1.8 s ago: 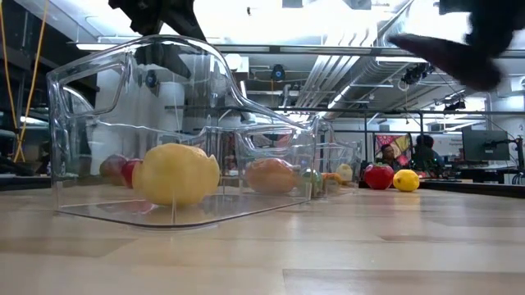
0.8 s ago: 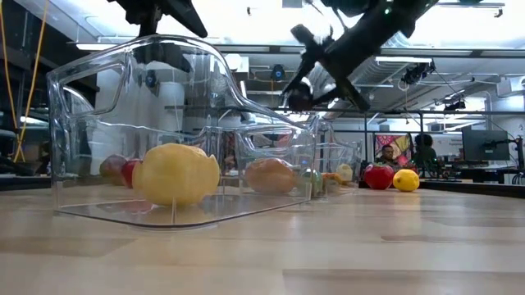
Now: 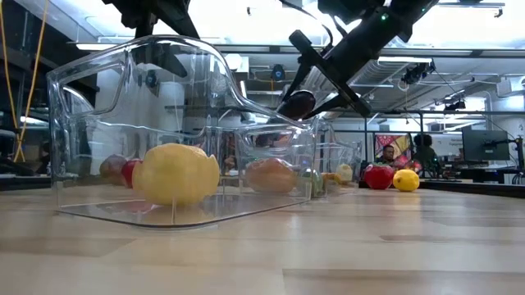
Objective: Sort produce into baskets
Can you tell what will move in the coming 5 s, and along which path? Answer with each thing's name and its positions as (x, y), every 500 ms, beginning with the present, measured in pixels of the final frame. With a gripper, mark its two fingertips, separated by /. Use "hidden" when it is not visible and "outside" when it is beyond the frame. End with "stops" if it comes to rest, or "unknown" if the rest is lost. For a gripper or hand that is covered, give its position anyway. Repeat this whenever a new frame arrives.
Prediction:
dark purple eggplant: (295, 107) (306, 158) stops
round bright red fruit: hidden hidden hidden hidden hidden hidden hidden hidden hidden (318, 44) (263, 64)
robot's left gripper: (185, 76)/(198, 48) (189, 75)/(203, 49) (209, 60)/(223, 31) (209, 62)/(224, 34) (209, 62)/(224, 34) (209, 62)/(223, 33) (209, 63)/(224, 36) (209, 64)/(224, 38) (210, 64)/(224, 36) (204, 35)/outside (179, 1)/outside
robot's right gripper: (284, 101)/(301, 119) (314, 79)/(332, 97) (426, 43)/(435, 72) outside/(515, 9) outside/(522, 37) outside outside outside outside (304, 37)/(314, 63) (246, 49)/(265, 88)

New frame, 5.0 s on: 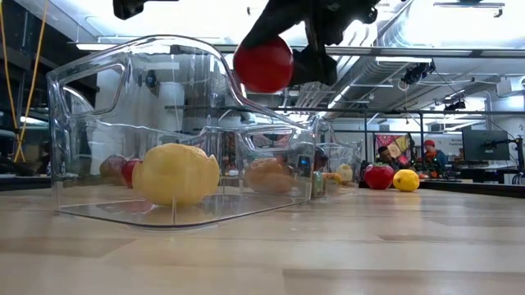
round bright red fruit: (263, 64) (253, 162) (247, 165) (241, 168) (236, 170) (234, 170) (236, 170) stops
pale yellow pear: (176, 175) (165, 172) (148, 173) (131, 173) (121, 174) stops
robot's left gripper: (179, 1)/outside outside (58, 45)/outside outside outside outside outside outside outside outside outside
robot's right gripper: (246, 49)/(265, 88) (241, 32)/(259, 82) (275, 22)/(279, 53) (329, 86)/(324, 98) (329, 82)/(326, 97) (330, 82)/(327, 98) (329, 82)/(327, 98) (329, 82)/(326, 98) (328, 82)/(329, 99) (327, 81)/(326, 97) (327, 81)/(325, 97)

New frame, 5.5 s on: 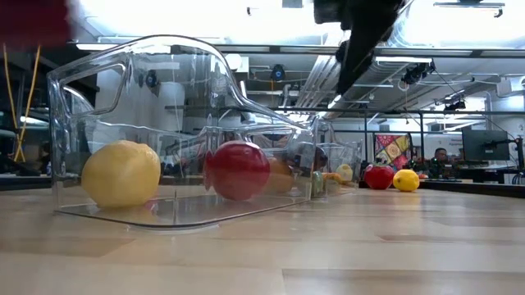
round bright red fruit: (239, 170) (239, 170) (239, 170) (239, 170) (233, 170) (239, 171) (262, 172) (266, 171) (270, 171) (269, 171) (264, 172)
dark red apple: (26, 8) (189, 4) (240, 15) (228, 67) (204, 159) (198, 166) stops
pale yellow pear: (121, 174) (121, 174) (121, 174) (121, 173) (117, 172) (109, 173) stops
robot's left gripper: (46, 46)/(44, 7) (208, 27)/outside (256, 49)/(268, 8) (252, 53)/(266, 12) (235, 62)/(251, 2) (90, 90)/(106, 48) outside outside outside outside outside
robot's right gripper: (346, 73)/(340, 94) (401, 30)/(405, 52) (415, 3)/(420, 35) (408, 17)/(412, 42) (411, 17)/(413, 43) (380, 28)/(393, 45) (361, 34)/(375, 49) (359, 40)/(371, 53) stops

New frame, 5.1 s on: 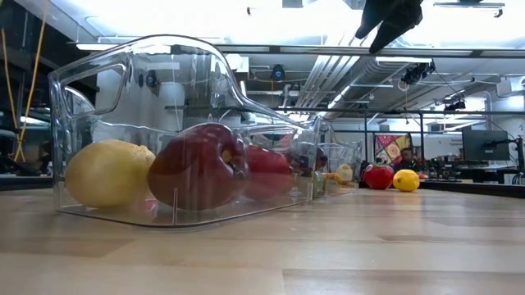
long yellow vegetable: hidden hidden hidden hidden (191, 27) (254, 77) (316, 128) (330, 147) (332, 158) (334, 167) (334, 167)
robot's left gripper: outside outside outside (95, 28)/(100, 11) (226, 37)/(230, 27) (309, 82)/(315, 70) (306, 89)/(318, 65) (253, 30)/(261, 2) outside (202, 12)/outside (202, 14)/outside
robot's right gripper: (358, 40)/(372, 53) (358, 40)/(372, 53) (358, 40)/(372, 53) (365, 34)/(376, 55) (369, 34)/(383, 57) (346, 40)/(371, 54) (348, 40)/(369, 53) (342, 34)/(361, 52) (347, 31)/(365, 55) outside/(459, 1) outside/(469, 9)

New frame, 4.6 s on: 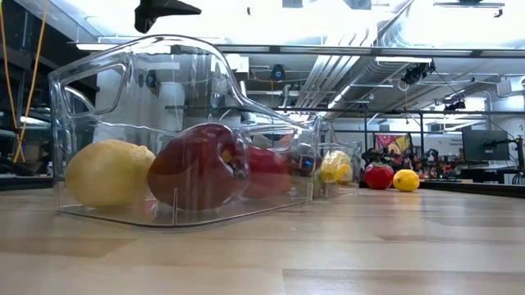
orange-red bell pepper: hidden hidden hidden hidden hidden hidden (522, 125) (374, 88) (325, 89) (311, 108) (311, 117)
robot's right gripper: outside outside/(482, 20) outside outside outside outside outside/(512, 151) (342, 95)/(353, 92) (311, 99)/(340, 100) (294, 106)/(324, 116) (291, 117)/(319, 129)

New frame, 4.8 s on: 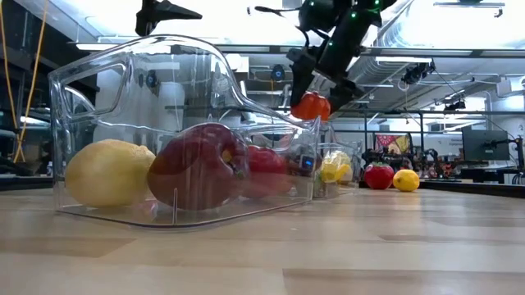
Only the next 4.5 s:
orange-red bell pepper: (310, 109) (312, 128) (309, 122) (307, 117) (314, 100) (316, 95) (313, 88) (311, 80) (314, 108) (317, 136)
robot's left gripper: (203, 18)/outside (203, 18)/outside (203, 19)/outside (203, 19)/outside (203, 17)/outside (207, 24)/outside (254, 26)/outside (279, 61)/(287, 39) (291, 68)/(300, 53) (287, 116)/(299, 107)
robot's right gripper: (293, 107)/(321, 120) (293, 125)/(321, 134) (292, 116)/(317, 127) (291, 116)/(312, 127) (304, 108)/(321, 111) (301, 93)/(322, 105) (283, 52)/(295, 78) (301, 79)/(312, 95) (291, 73)/(303, 90) (288, 70)/(300, 88)

